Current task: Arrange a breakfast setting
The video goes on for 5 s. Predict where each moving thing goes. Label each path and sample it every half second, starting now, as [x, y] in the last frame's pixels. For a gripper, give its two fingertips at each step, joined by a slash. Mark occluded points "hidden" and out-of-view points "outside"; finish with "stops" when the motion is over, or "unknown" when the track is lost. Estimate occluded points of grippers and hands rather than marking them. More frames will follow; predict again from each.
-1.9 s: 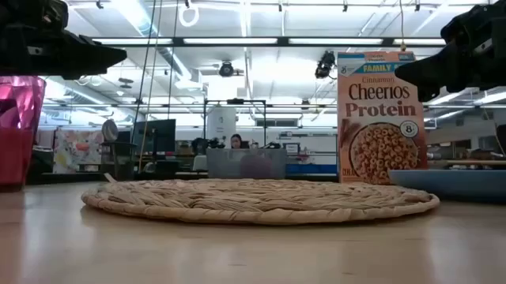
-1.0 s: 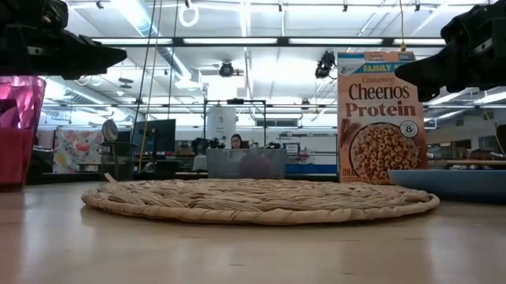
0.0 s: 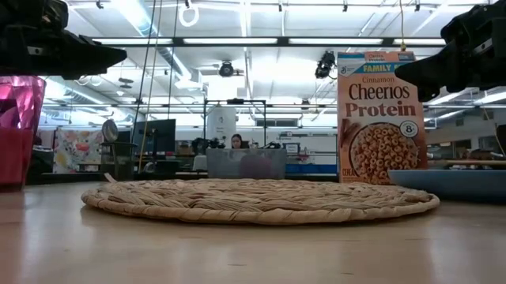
robot's left gripper: [129, 56]/[128, 56] [131, 58]/[131, 59] outside outside outside outside outside outside outside outside outside
robot's right gripper: [393, 72]/[392, 74] [393, 72]/[392, 74] [393, 72]/[392, 74] [393, 71]/[391, 72] [393, 71]/[391, 72] [393, 71]/[391, 72] [400, 15]/[398, 18] outside outside outside outside

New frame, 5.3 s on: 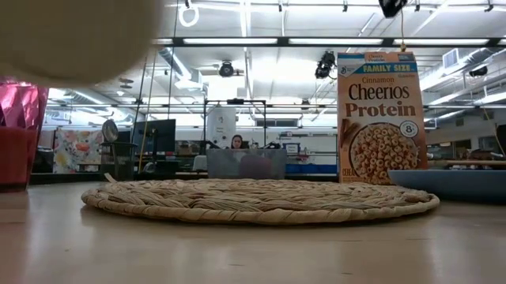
white ceramic bowl: [63, 17] [249, 82] [282, 137] [283, 147] [283, 151] [276, 151] stops
blue plate: [473, 185] [473, 185] [473, 185] [473, 185] [473, 185] [473, 185] [473, 185] [473, 185] [471, 179] [437, 145] [307, 88]
robot's left gripper: outside [251, 86]/[250, 85] [252, 146]/[251, 146] [251, 146]/[248, 146] [243, 146]/[232, 147] [221, 84]/[211, 78] [176, 45]/[169, 32] [155, 16]/[149, 3] outside outside outside
robot's right gripper: outside [407, 41]/[407, 42] [417, 60]/[417, 61] [415, 74]/[415, 75] [414, 73]/[414, 76] [410, 85]/[413, 89] [405, 136]/[410, 139] [421, 163]/[431, 166] [444, 193]/[450, 192] [412, 105]/[413, 105] outside

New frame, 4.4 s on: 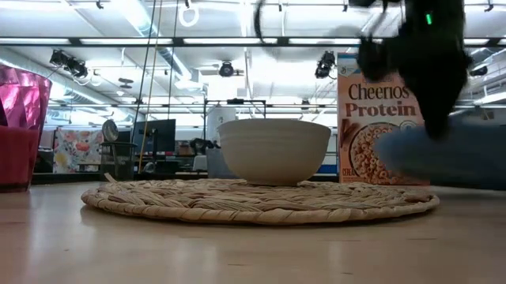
blue plate: [463, 156] [333, 99] [202, 42] [144, 68] [133, 150] [126, 168] stops
pink faceted cup: [10, 128] [10, 128] [10, 128] [10, 128] [10, 128] [10, 128] [10, 128] [10, 128] [10, 128] [10, 128] [60, 97]
robot's left gripper: [149, 0]/outside outside outside outside outside outside outside outside [43, 17]/[49, 2] [18, 83]/[32, 86] [26, 94]/[27, 94]
robot's right gripper: [433, 138]/[434, 138] outside outside [265, 131]/[263, 130] [251, 172]/[245, 168] [247, 51]/[229, 49] [318, 75]/[317, 81] [322, 143]/[329, 146] [320, 104]/[325, 109] [333, 38]/[336, 52] [338, 13]/[335, 29]

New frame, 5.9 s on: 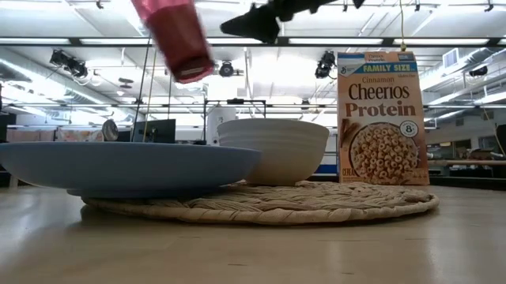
pink faceted cup: [173, 28] [197, 23] [221, 19] [248, 24] [276, 48] [297, 77] [298, 100] [310, 131] [309, 138] [308, 145] [307, 148]
robot's right gripper: outside/[220, 29] outside/[204, 31] [212, 10]/[210, 42] [221, 19]/[224, 46] [274, 71]/[279, 87] [276, 92]/[284, 103] [270, 108]/[280, 116] [293, 151]/[304, 152] [291, 160]/[301, 160] [290, 160]/[301, 161] [294, 163]/[306, 164]

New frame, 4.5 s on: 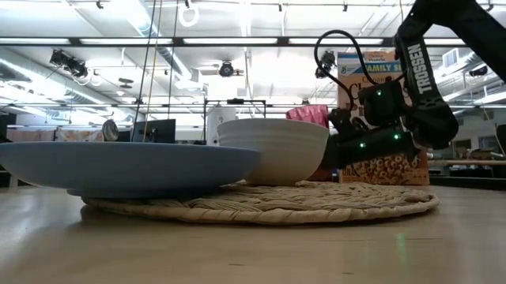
robot's left gripper: outside outside outside outside outside outside [132, 29]/[147, 24] [136, 80]/[150, 80] [127, 113]/[141, 112] [120, 122]/[133, 123] [119, 102]/[128, 104]
robot's right gripper: [290, 160]/[301, 161] [294, 163]/[306, 164] [305, 164]/[314, 165] [328, 151]/[335, 156] [361, 61]/[359, 87] outside outside outside outside outside outside

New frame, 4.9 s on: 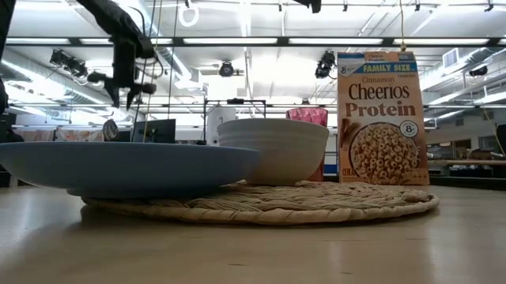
metal spoon: [113, 146] [113, 146] [113, 146] [113, 146] [113, 146] [113, 146] [113, 146] [113, 146] [114, 146] [115, 147] [124, 147]
robot's left gripper: [118, 108]/[128, 109] [125, 108]/[134, 109] [116, 105]/[126, 107] [119, 103]/[129, 104] [112, 109]/[120, 110] [115, 121]/[122, 123] [117, 126]/[123, 128] [124, 120]/[130, 122] [108, 118]/[114, 121] [108, 121]/[115, 124] [123, 124]/[128, 126]

